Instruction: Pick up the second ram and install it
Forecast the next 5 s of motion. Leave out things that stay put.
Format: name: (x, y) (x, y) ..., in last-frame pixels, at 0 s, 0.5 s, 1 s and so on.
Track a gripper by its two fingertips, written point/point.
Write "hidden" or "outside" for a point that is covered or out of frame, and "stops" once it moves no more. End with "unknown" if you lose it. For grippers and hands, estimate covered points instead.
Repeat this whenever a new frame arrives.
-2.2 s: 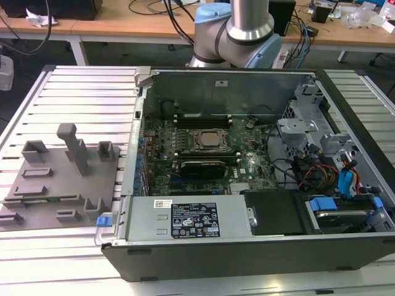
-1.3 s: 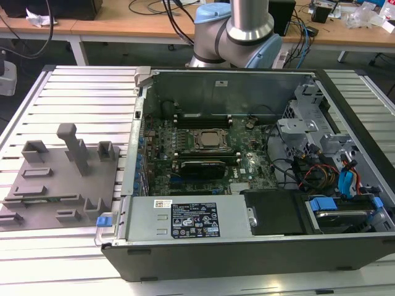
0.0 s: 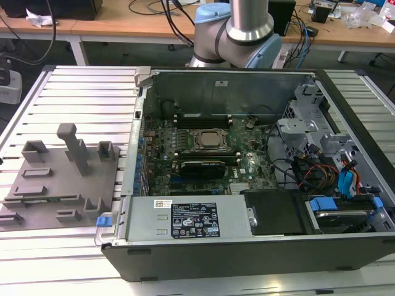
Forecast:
gripper: outside outside outside outside outside outside outside (1, 180)/outside (2, 181)/outside (3, 182)/outside (9, 184)/(3, 195)

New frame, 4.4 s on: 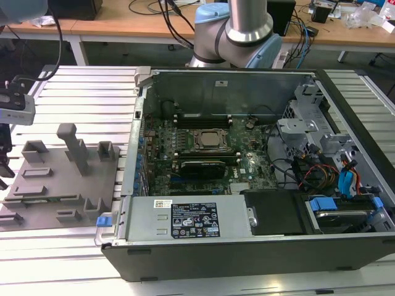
gripper: (3, 182)/outside (7, 184)/(1, 194) (16, 186)/(10, 196) (21, 189)/(15, 199) (22, 190)/(17, 200) (24, 192)/(18, 202) (25, 193)/(20, 203) (27, 195)/(22, 205) (27, 197)/(23, 207) (29, 196)/(26, 206) (32, 196)/(27, 206)

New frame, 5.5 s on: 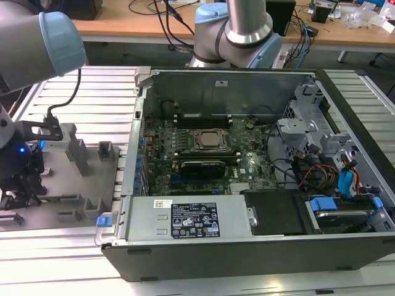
gripper: (35, 198)/(31, 207) (38, 200)/(34, 209) (39, 201)/(36, 211) (40, 202)/(37, 211) (39, 206)/(38, 208) (39, 206)/(38, 208) (39, 206)/(38, 208) (39, 206)/(38, 208) (37, 204)/(37, 206) (36, 203)/(35, 205) (34, 201)/(34, 203)

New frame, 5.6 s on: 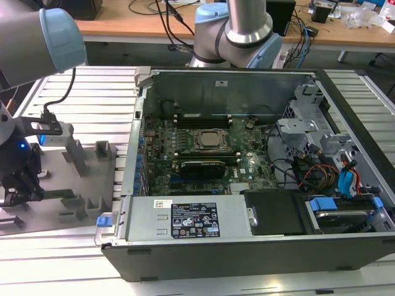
green RAM stick: (36, 196) (34, 194) (33, 192) (32, 190) (31, 188) (29, 186) (27, 184) (25, 181) (23, 178) (21, 175) (18, 172)
gripper: (33, 200)/(32, 202) (32, 199)/(31, 201) (30, 197)/(29, 198) (29, 195)/(28, 197) (27, 193)/(26, 195) (25, 191)/(24, 193) (23, 189)/(22, 191) (21, 187)/(20, 189) (18, 184)/(17, 186) (14, 180)/(13, 182) (11, 177)/(10, 179)

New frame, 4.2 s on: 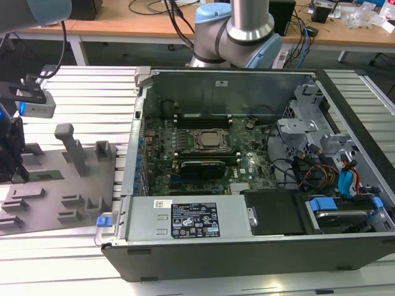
green RAM stick: (22, 177) (20, 174) (17, 170) (16, 166) (14, 162) (12, 158) (11, 154) (9, 149) (8, 143) (8, 136) (7, 129)
gripper: (16, 182)/(16, 184) (13, 178)/(12, 180) (10, 176)/(10, 178) (7, 172)/(6, 174) (4, 169)/(3, 171) (0, 165)/outside outside outside outside outside outside

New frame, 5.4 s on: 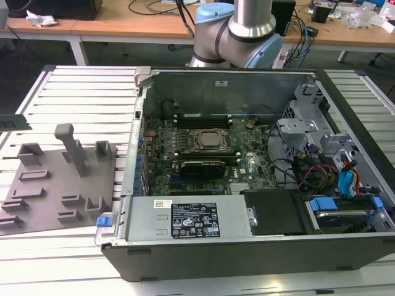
green RAM stick: (6, 123) (5, 118) (4, 112) (4, 105) (4, 99) (5, 92) (7, 86) (10, 85) (14, 85) (23, 85) (33, 85)
gripper: outside outside outside outside outside outside outside outside (6, 92)/(4, 94) (19, 92)/(18, 94) (31, 92)/(30, 94)

